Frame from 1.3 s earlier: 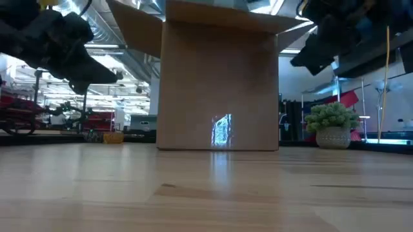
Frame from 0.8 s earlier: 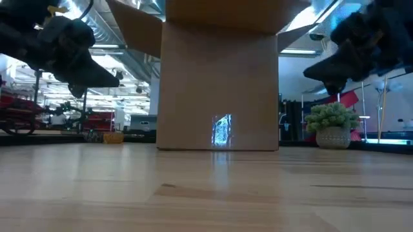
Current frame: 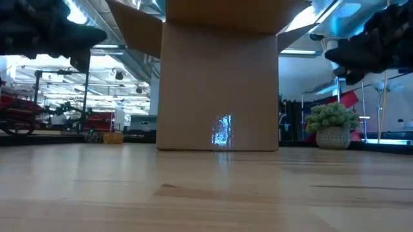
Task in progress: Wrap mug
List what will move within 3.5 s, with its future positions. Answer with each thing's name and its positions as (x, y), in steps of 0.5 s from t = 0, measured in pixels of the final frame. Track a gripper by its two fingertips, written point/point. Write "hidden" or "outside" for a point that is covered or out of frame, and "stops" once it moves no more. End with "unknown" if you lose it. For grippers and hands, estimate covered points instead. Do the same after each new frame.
left gripper: (106, 35)/(85, 73) (106, 46)/(83, 79) (109, 52)/(84, 80) stops

